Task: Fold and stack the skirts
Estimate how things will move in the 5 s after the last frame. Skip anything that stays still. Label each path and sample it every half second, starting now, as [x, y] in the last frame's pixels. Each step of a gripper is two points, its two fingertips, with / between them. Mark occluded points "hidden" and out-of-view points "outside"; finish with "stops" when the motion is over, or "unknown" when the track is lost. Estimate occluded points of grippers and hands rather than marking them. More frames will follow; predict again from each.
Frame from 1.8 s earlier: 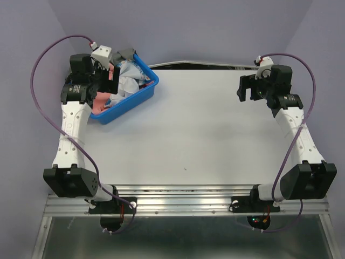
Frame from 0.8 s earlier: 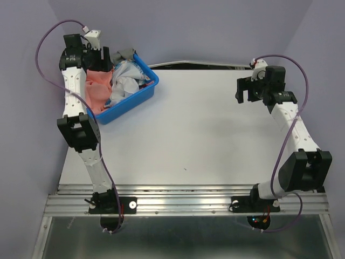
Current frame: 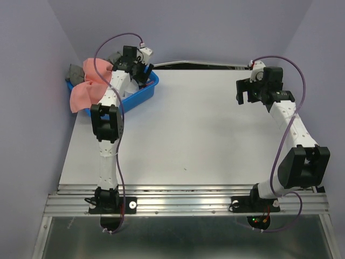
blue floral skirt with white lining: [127, 81] [127, 81] [140, 55] [183, 111] [169, 164] [165, 163] [163, 163] [177, 145] [196, 120] [201, 122] [201, 120]
robot's left gripper: [133, 72]/[145, 79] [133, 72]/[133, 72] outside [167, 59]/[167, 59] [143, 127]/[143, 127] [126, 128]/[127, 142] [149, 118]/[149, 134] [171, 129]/[168, 145] [204, 137]/[198, 152] [227, 123]/[223, 136] [206, 137]/[206, 137]
robot's right gripper: [237, 96]/[255, 92] [237, 97]/[255, 92] [233, 92]/[250, 88] [226, 83]/[241, 77] [223, 109]/[234, 101] [196, 131]/[204, 125] [181, 135]/[188, 132] [192, 118]/[192, 118] [204, 112]/[204, 112] [221, 108]/[221, 108] [227, 109]/[227, 109]

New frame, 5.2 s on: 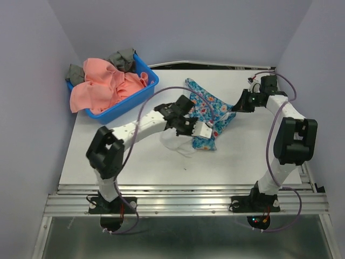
blue floral skirt with white lining: [201, 118] [205, 119] [203, 121] [201, 121] [194, 119] [194, 121] [194, 122] [188, 129] [185, 137] [182, 139] [181, 139]
robot's left gripper: [191, 134]/[191, 134] [171, 132]/[169, 145] [196, 134]/[195, 144] [184, 143]/[184, 143] [148, 134]/[148, 134] [167, 114]/[166, 125] [181, 140]/[181, 141] [173, 154]/[173, 154] [189, 153]/[184, 171] [188, 141]/[189, 153] [182, 149]/[182, 149]
robot's right gripper: [232, 110]/[232, 110] [233, 125]/[233, 125] [236, 126]/[236, 126] [239, 129]/[239, 129] [239, 130]/[239, 130] [232, 133]/[232, 133] [232, 137]/[232, 137] [230, 138]/[230, 138] [227, 137]/[235, 137] [214, 141]/[217, 138] [209, 156]/[212, 149]

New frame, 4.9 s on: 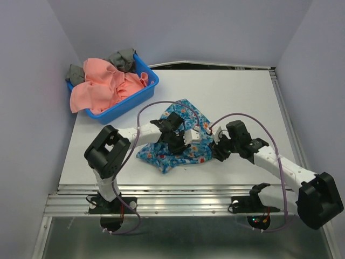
blue floral skirt with white lining: [181, 139] [184, 138] [187, 137] [190, 135] [187, 136] [188, 136] [188, 136] [188, 136] [188, 136] [189, 136] [192, 124]
robot's left gripper: [181, 150]/[181, 154] [187, 145]/[187, 145] [186, 127]/[186, 127] [173, 124]/[173, 124] [168, 121]/[172, 125] [171, 106]/[178, 114] [173, 115]/[182, 120] [173, 117]/[182, 122] [173, 116]/[182, 121] [167, 118]/[172, 121] [171, 107]/[171, 107]
robot's right gripper: [210, 156]/[214, 149] [200, 160]/[202, 152] [200, 155]/[200, 155] [217, 165]/[217, 165] [225, 168]/[224, 155] [214, 139]/[220, 133] [208, 146]/[217, 140] [213, 139]/[221, 136] [208, 134]/[217, 132] [225, 136]/[226, 135] [235, 130]/[235, 130]

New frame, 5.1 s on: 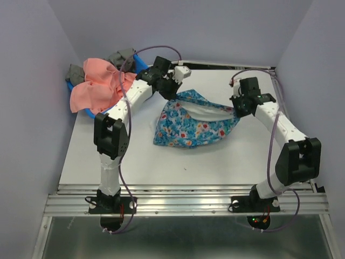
blue floral skirt with white lining: [193, 120] [199, 106] [196, 118] [197, 118] [199, 109] [203, 72] [201, 109] [205, 87] [206, 71] [208, 92] [210, 118]
robot's left gripper: [174, 97]/[174, 97] [166, 94]/[166, 94] [161, 119]/[161, 119] [155, 131]/[157, 135] [160, 89]/[160, 89] [157, 64]/[157, 64] [153, 77]/[153, 77] [168, 51]/[168, 51] [168, 52]/[168, 52] [166, 117]/[166, 117] [156, 127]/[158, 131]
robot's right gripper: [241, 115]/[241, 115] [243, 100]/[243, 100] [235, 122]/[235, 122] [243, 143]/[243, 143] [249, 103]/[249, 103] [262, 64]/[262, 64] [263, 76]/[263, 76] [257, 54]/[257, 54] [260, 55]/[260, 55] [249, 123]/[249, 123] [251, 140]/[259, 133]

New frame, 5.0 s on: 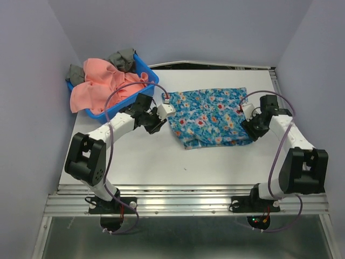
blue floral skirt with white lining: [210, 117] [217, 123] [217, 123] [213, 131] [203, 128] [208, 131] [209, 131] [204, 135] [200, 142] stops
robot's left gripper: [157, 127]/[160, 130] [158, 126]/[161, 132] [179, 125]/[182, 128] [178, 107]/[181, 109] [166, 106]/[171, 110] [173, 131]/[176, 134] [178, 116]/[181, 120] [167, 122]/[170, 127] [167, 119]/[170, 124] [162, 109]/[167, 116] [164, 101]/[170, 108]
robot's right gripper: [250, 139]/[257, 133] [244, 141]/[253, 131] [243, 122]/[249, 119] [237, 155]/[242, 148] [233, 127]/[238, 122] [238, 149]/[242, 144] [224, 155]/[226, 149] [217, 154]/[219, 149] [206, 168]/[208, 162] [206, 114]/[215, 104] [216, 95]/[222, 87]

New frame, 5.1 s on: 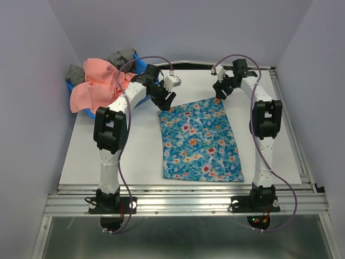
blue floral skirt with white lining: [200, 142] [200, 142] [201, 137] [201, 128] [201, 127] [203, 137] [208, 144] stops
robot's left gripper: [163, 103]/[170, 110] [160, 103]/[167, 110] [160, 111]/[163, 114] [162, 103]/[162, 103] [160, 97]/[160, 97] [165, 135]/[165, 135] [163, 143]/[167, 157] [168, 146]/[171, 157] [170, 146]/[173, 157] [173, 147]/[174, 159] [175, 155]/[174, 162]
robot's right gripper: [216, 97]/[221, 89] [216, 100]/[218, 95] [217, 101]/[217, 101] [222, 87]/[222, 87] [229, 91]/[229, 91] [236, 127]/[236, 127] [239, 147]/[243, 133] [242, 161]/[241, 148] [240, 157]/[239, 148] [239, 151]/[239, 151] [239, 148]/[239, 148]

